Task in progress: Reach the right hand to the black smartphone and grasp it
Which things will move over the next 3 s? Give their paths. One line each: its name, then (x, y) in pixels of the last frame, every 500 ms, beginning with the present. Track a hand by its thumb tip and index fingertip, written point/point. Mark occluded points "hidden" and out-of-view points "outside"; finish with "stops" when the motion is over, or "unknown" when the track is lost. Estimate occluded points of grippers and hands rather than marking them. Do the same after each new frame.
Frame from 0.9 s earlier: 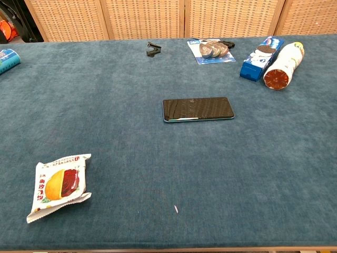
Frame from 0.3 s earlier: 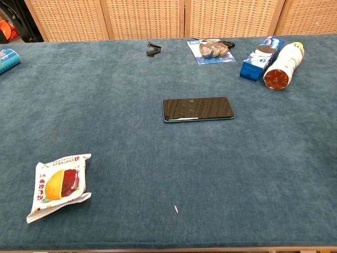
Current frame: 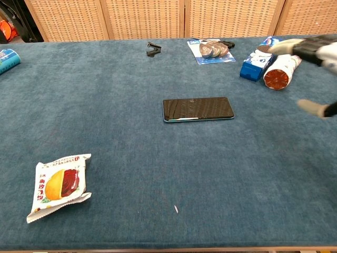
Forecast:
black smartphone with teal back: (198, 110) (198, 110) (198, 110) (198, 110) (196, 107) (200, 96) (203, 90)
right robot hand: (299, 103)/(270, 50) (232, 125)/(206, 85) (216, 125)/(192, 90) (210, 126)/(186, 92) (203, 119)/(189, 101) (207, 93)/(197, 84) (209, 77)/(201, 73)

